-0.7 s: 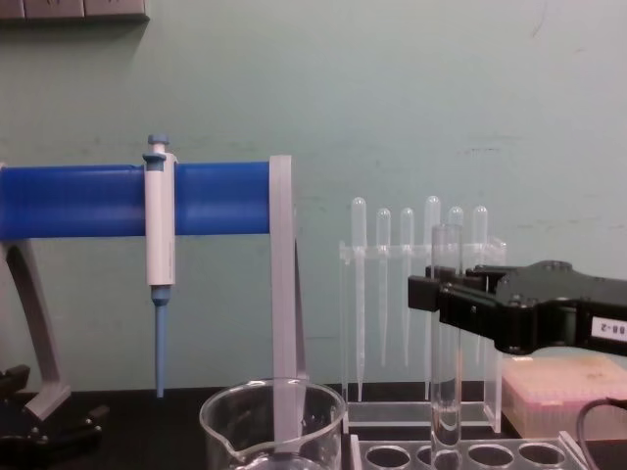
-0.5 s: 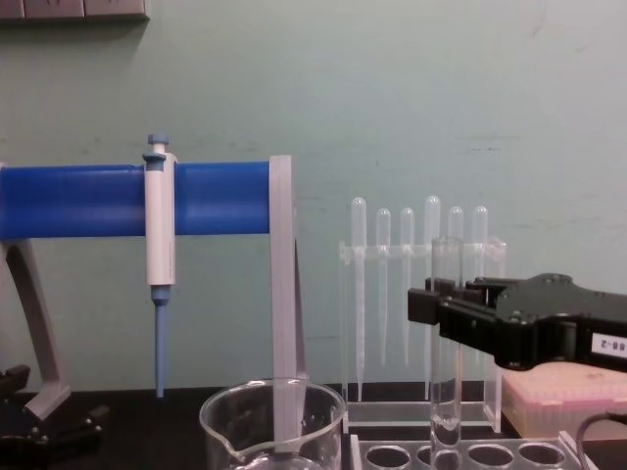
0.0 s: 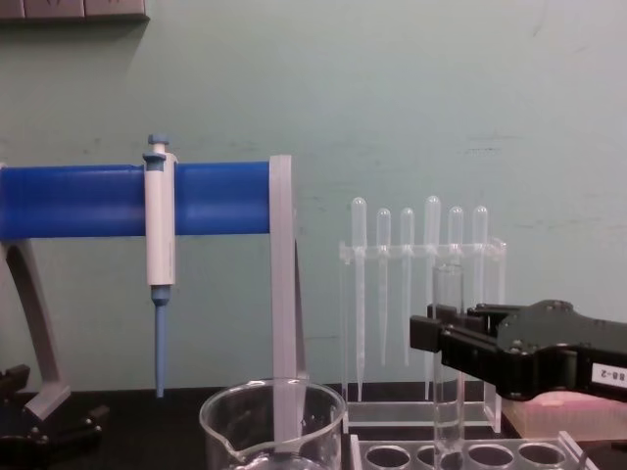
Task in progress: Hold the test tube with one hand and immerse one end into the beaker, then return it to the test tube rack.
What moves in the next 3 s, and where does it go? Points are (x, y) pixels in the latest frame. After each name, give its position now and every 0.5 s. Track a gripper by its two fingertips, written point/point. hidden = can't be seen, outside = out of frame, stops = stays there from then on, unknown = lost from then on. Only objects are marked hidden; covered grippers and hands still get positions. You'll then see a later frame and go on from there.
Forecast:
glass test tube: (449, 383) (435, 412) stops
robot's right gripper: (419, 334)/(433, 323) (406, 360)/(436, 336) (423, 289)/(479, 252) (582, 330)/outside (619, 394)/outside (588, 385)/outside (589, 387)/outside

